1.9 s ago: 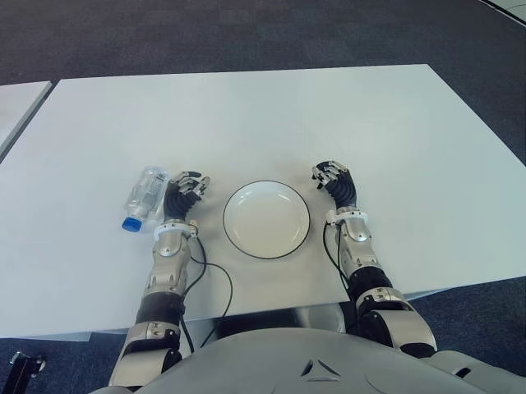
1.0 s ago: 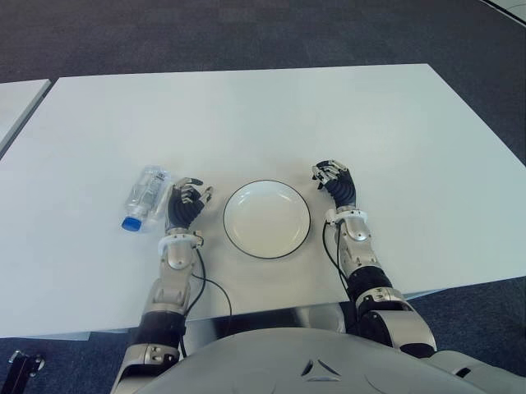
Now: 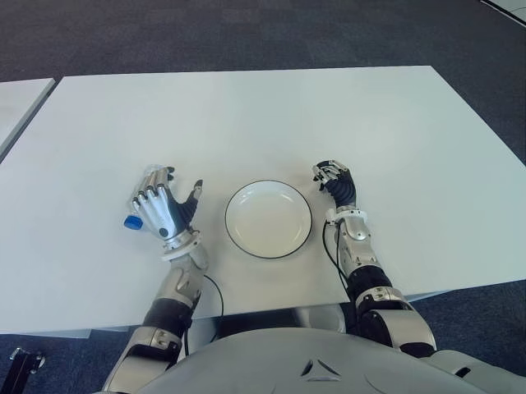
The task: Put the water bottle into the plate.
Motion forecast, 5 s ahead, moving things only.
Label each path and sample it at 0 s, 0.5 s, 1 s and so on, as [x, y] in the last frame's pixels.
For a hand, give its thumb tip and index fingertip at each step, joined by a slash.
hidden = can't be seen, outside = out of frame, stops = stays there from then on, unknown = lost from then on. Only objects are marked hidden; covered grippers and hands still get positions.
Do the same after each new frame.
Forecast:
clear water bottle with blue cap: [145, 196] [145, 196] [145, 196] [145, 196] [145, 182] [145, 172] [147, 170] [151, 172] [156, 174] stops
left robot hand: [200, 181]/[173, 170] [191, 173]/[135, 153] [183, 179]/[127, 163] [175, 184]/[120, 174] [170, 183]/[123, 169] [167, 181]/[124, 163] [168, 181]/[128, 161] [170, 181]/[135, 166] [173, 181]/[141, 172] stops

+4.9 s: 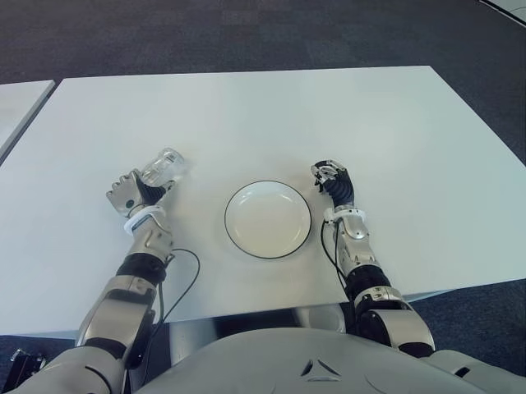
clear water bottle with blue cap: [157, 174] [162, 175] [171, 176] [198, 149] [217, 151] [244, 163] [265, 185] [270, 196] [269, 201] [268, 205] [266, 200]
left robot hand: [174, 181]/[141, 172] [178, 185]/[146, 175] [187, 185]/[157, 175] [214, 164]/[182, 145] [231, 168]/[201, 145] [254, 182]/[229, 153] [274, 203]/[254, 170] [278, 214]/[262, 180] [275, 218]/[262, 183] [272, 222]/[263, 187] [269, 216]/[262, 177]

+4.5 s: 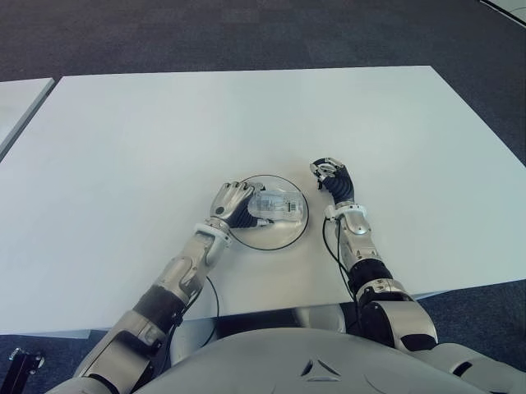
clear water bottle with blue cap: [268, 205] [266, 200] [264, 194] [262, 189] [264, 189] [264, 190] [266, 195] [267, 201] stops
left robot hand: [272, 222]/[263, 187] [269, 216]/[262, 177] [266, 210]/[261, 167] [264, 206]/[261, 159] [268, 204]/[260, 157] [270, 199]/[252, 152] [271, 193]/[245, 147] [270, 185]/[237, 142] [254, 175]/[211, 139] [228, 171]/[185, 147] [211, 174]/[176, 157]

